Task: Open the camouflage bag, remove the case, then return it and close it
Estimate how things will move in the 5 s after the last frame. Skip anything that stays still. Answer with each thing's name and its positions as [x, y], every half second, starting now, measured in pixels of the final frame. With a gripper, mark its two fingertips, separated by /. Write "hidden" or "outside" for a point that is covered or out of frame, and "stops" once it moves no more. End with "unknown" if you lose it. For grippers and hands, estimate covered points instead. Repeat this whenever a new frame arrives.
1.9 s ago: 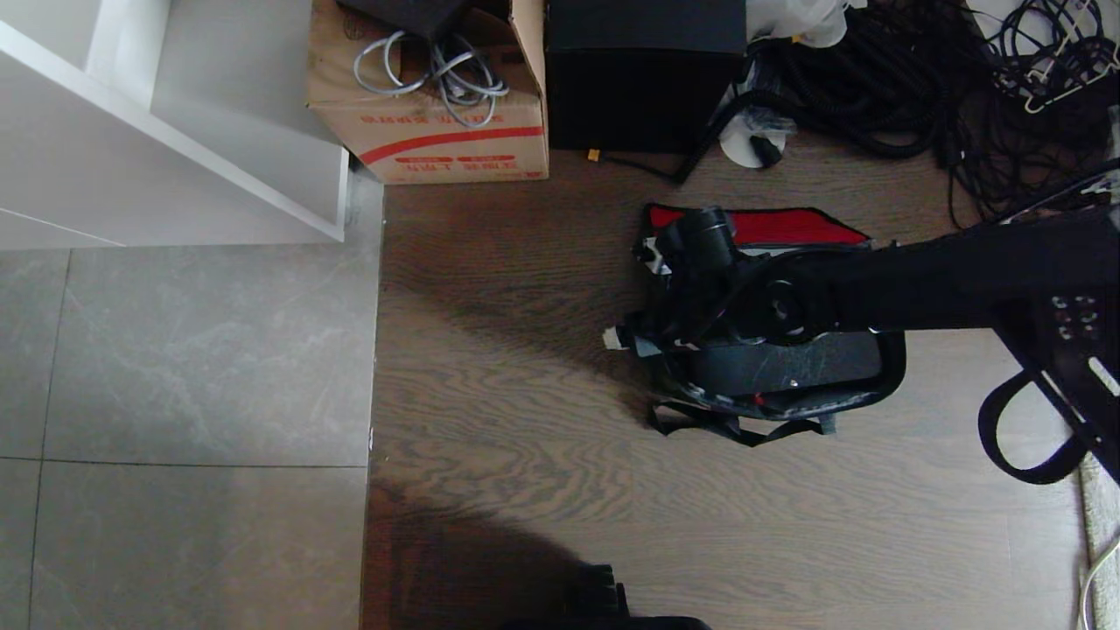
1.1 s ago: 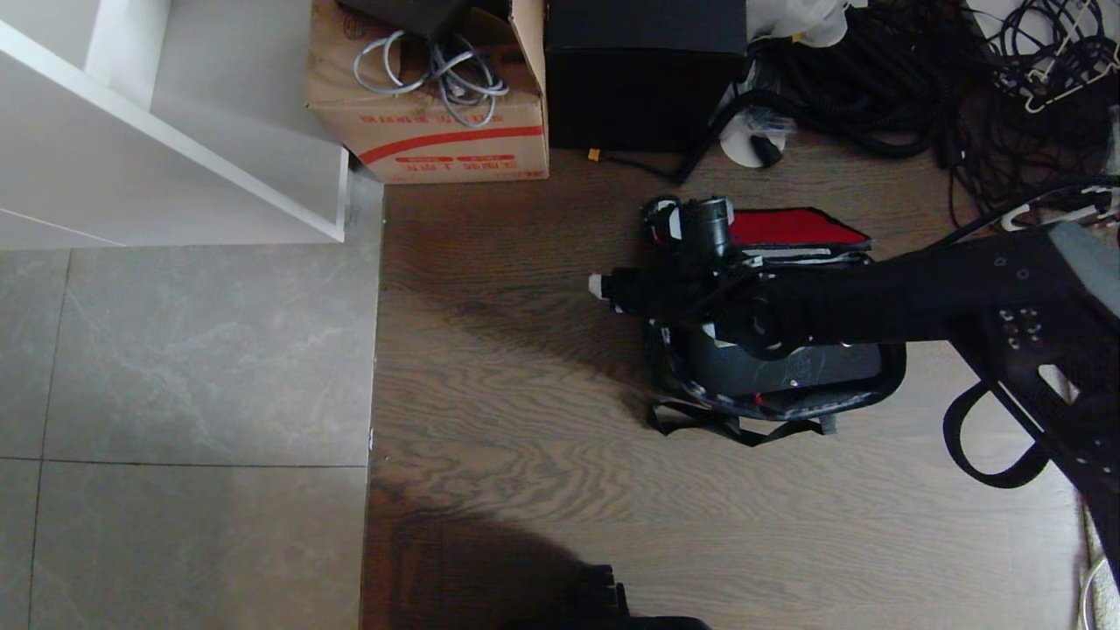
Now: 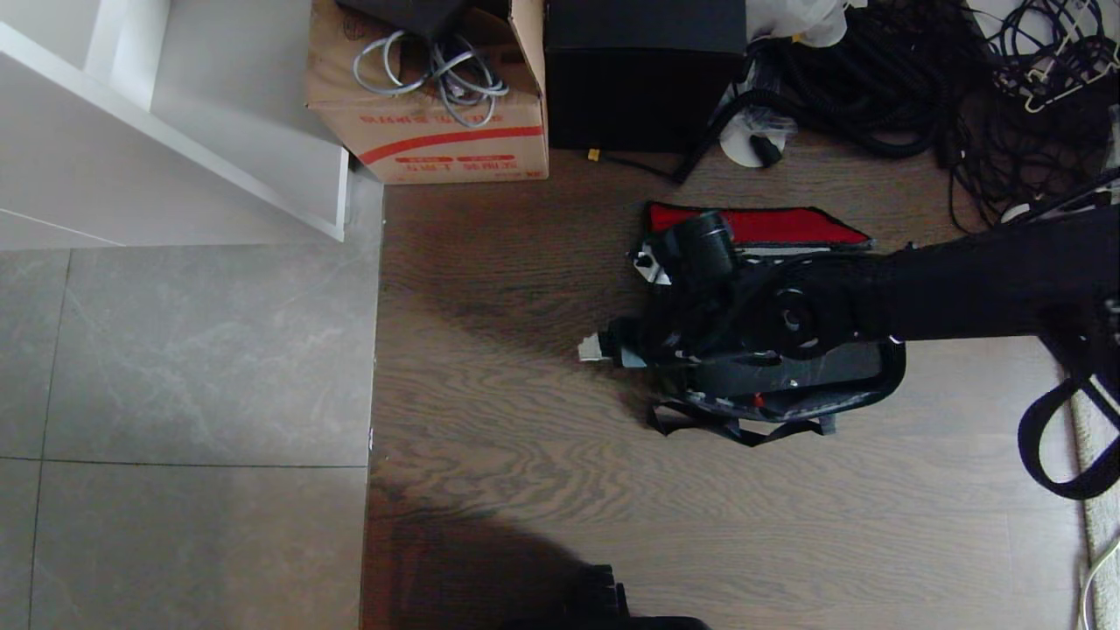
robot's right gripper: [574, 338]/[640, 337] [582, 386]/[645, 374] [603, 360]/[667, 348] [668, 420]/[723, 391] [740, 376]/[800, 361] [796, 280]/[843, 289] [825, 259]/[859, 274] [853, 250]/[866, 275] [865, 216]/[883, 243] [864, 205]/[890, 238] [857, 189]/[873, 229]

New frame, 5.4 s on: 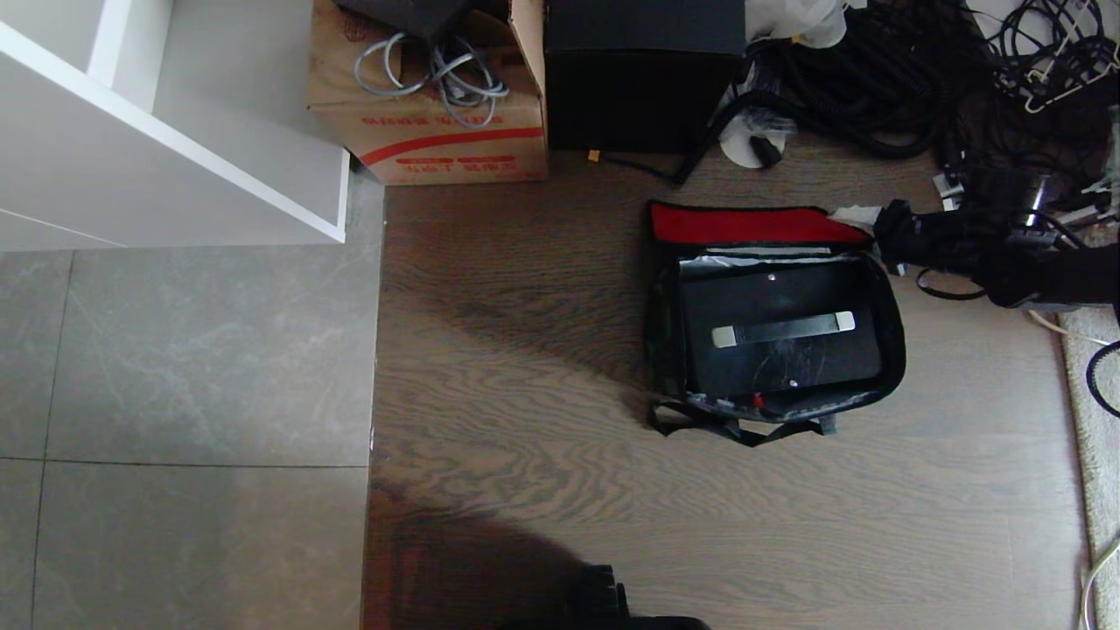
camouflage bag with red-lined lid: [773, 319] [773, 317] [773, 317] [773, 315] [774, 305] [775, 289] [773, 320] stops
robot's right gripper: [838, 204]/[850, 228] [839, 217]/[840, 219] [840, 225]/[841, 226] [826, 220]/[837, 228] [819, 214]/[839, 234] [853, 229]/[860, 261] [894, 335]/[895, 337] [900, 321]/[906, 320] [882, 212]/[908, 248] [854, 193]/[866, 240] [848, 197]/[858, 223]

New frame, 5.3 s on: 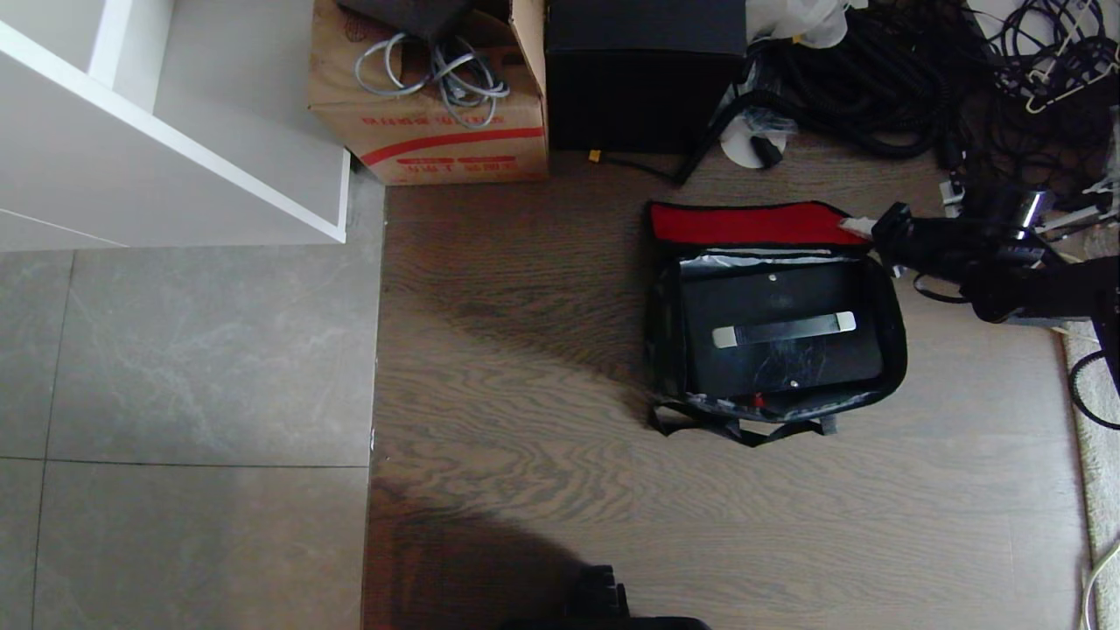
camouflage bag with red-lined lid: [773, 319] [776, 314] [778, 310] [775, 310] [773, 317] [773, 322] [773, 322] [773, 322] [773, 322] [773, 322] [745, 322]
black case with metal handle: [782, 331] [782, 331] [782, 331] [782, 334] [782, 334] [782, 334] [782, 334] [782, 334] [782, 334] [782, 334] [752, 333]
robot's right gripper: [852, 212]/[853, 213] [855, 215]/[856, 217] [856, 221]/[857, 222] [854, 249]/[857, 253] [870, 312]/[871, 321] [924, 403]/[919, 391] [938, 295]/[963, 322] [974, 257]/[1021, 276] [973, 251]/[1012, 272] stops

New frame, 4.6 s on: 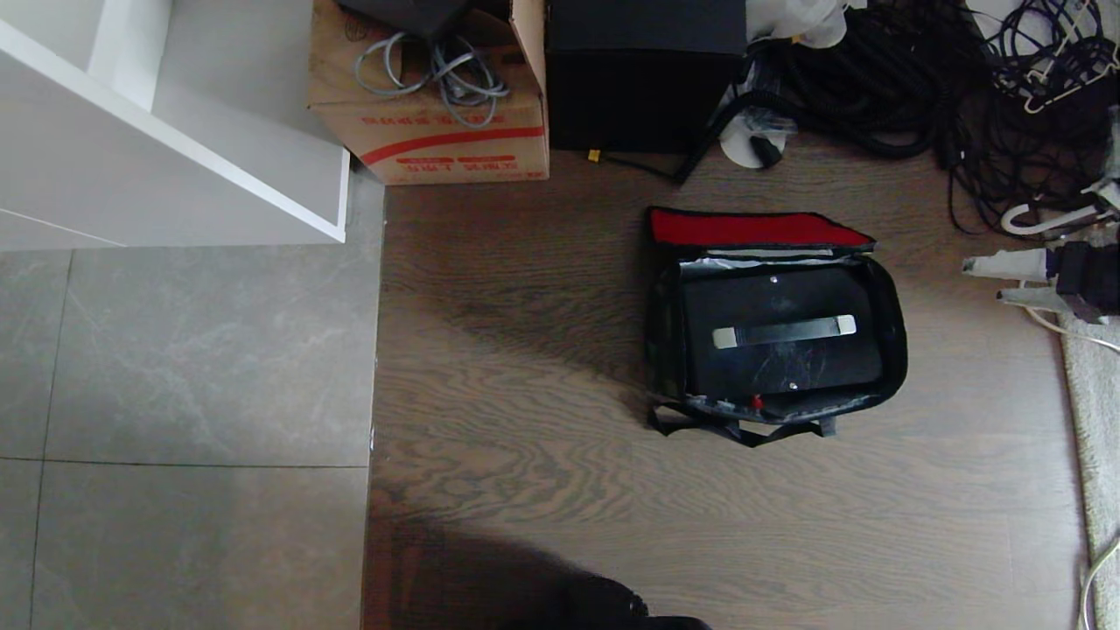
camouflage bag with red-lined lid: [773, 322] [738, 322] [730, 340] [733, 365] [734, 373] stops
black case with metal handle: [782, 334] [745, 333] [735, 354] [739, 386] [739, 395] [740, 404] stops
robot's right gripper: [972, 254]/[1010, 275] [972, 252]/[1010, 273] [972, 250]/[1008, 271] [972, 250]/[1007, 271] [965, 252]/[995, 277] [896, 274]/[919, 307] [852, 236]/[866, 279] [814, 256]/[828, 277] [813, 259]/[814, 260] [815, 251]/[822, 266] [800, 254]/[813, 286]

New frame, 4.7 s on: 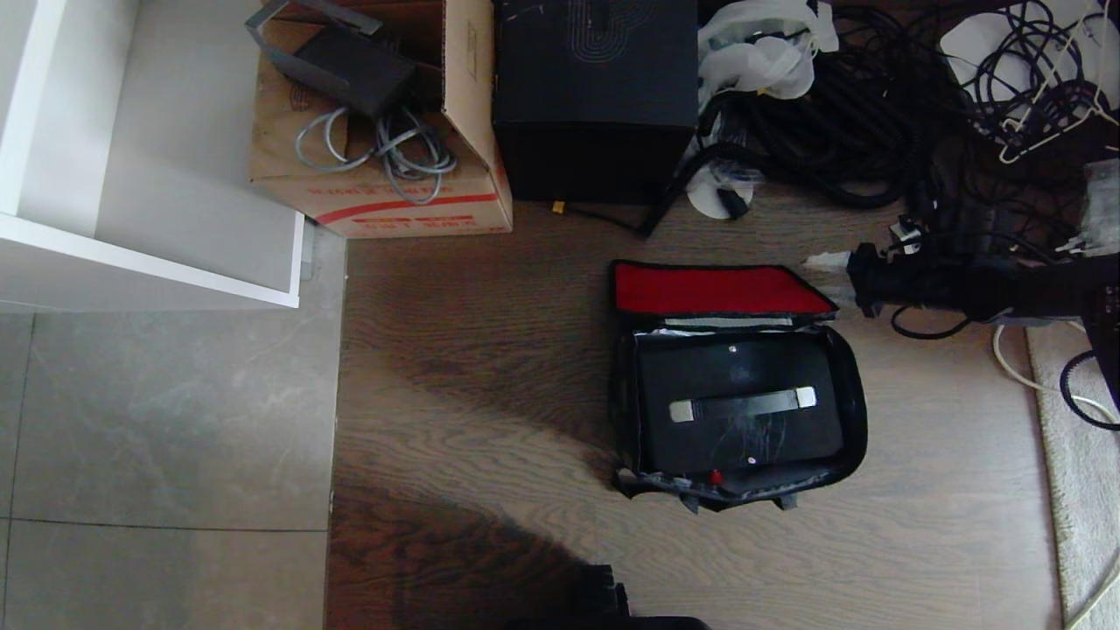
camouflage bag with red-lined lid: [735, 382] [735, 381] [735, 378] [736, 371] [738, 370] [738, 371] [734, 370] [738, 357] [737, 368] [735, 382] [735, 382]
robot's right gripper: [812, 253]/[824, 277] [798, 246]/[808, 285] [800, 245]/[802, 256] [809, 238]/[809, 239] [819, 257]/[820, 258] [826, 278]/[828, 279] [812, 314]/[820, 326] [808, 338]/[821, 346] [832, 435]/[846, 440] [865, 332]/[884, 347] [859, 265]/[873, 313]

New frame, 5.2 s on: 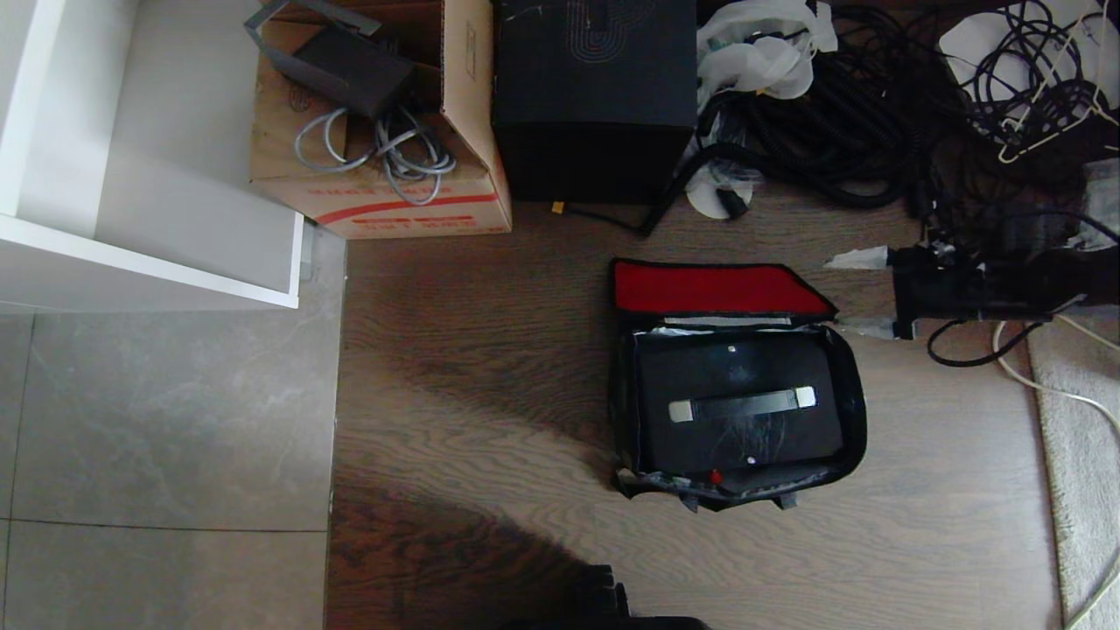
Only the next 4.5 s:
robot's right gripper: [832, 256]/[843, 310] [774, 257]/[792, 305] [773, 259]/[788, 302] [789, 262]/[790, 266] [800, 261]/[800, 263] [811, 278]/[812, 280] [828, 312]/[829, 313] [840, 353]/[842, 353] [836, 377]/[845, 380] [865, 477]/[876, 481]

